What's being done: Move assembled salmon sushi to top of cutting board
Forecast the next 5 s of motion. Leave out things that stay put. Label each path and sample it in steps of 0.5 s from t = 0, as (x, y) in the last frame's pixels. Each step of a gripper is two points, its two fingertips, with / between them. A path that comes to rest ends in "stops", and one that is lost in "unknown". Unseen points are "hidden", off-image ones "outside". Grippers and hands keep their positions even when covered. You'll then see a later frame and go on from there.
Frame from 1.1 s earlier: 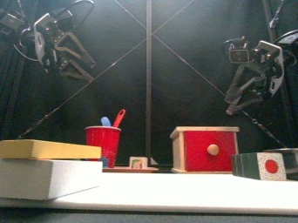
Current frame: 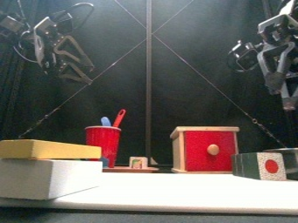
red and white salmon sushi block: hidden hidden hidden hidden hidden (296, 163) (292, 157) (263, 131) (225, 127) (207, 141) (202, 155)
left gripper: (93, 69)/(91, 83) (91, 72)/(89, 86) (90, 76)/(88, 89) (89, 77)/(88, 90) (88, 79)/(87, 91) (86, 82)/(85, 94) (85, 83)/(84, 95) (86, 84)/(85, 96) (87, 87)/(84, 98) (87, 90)/(84, 100) (86, 92)/(82, 102)
right gripper: (273, 93)/(289, 109) (283, 107)/(293, 120) (294, 121)/(296, 130) (296, 137)/(296, 144) outside outside (292, 157)/(285, 154) (258, 132)/(254, 132) (218, 127)/(217, 127) (204, 141)/(202, 140) (199, 155)/(196, 154)

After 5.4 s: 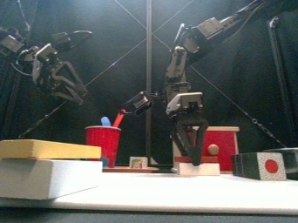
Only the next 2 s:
left gripper: (85, 94)/(81, 103) (85, 94)/(81, 104) (88, 87)/(85, 99) (92, 76)/(90, 89) (98, 74)/(98, 88)
right gripper: (196, 165)/(192, 164) (190, 140)/(186, 145) (181, 103)/(176, 118) (179, 83)/(176, 104) (193, 66)/(187, 86)

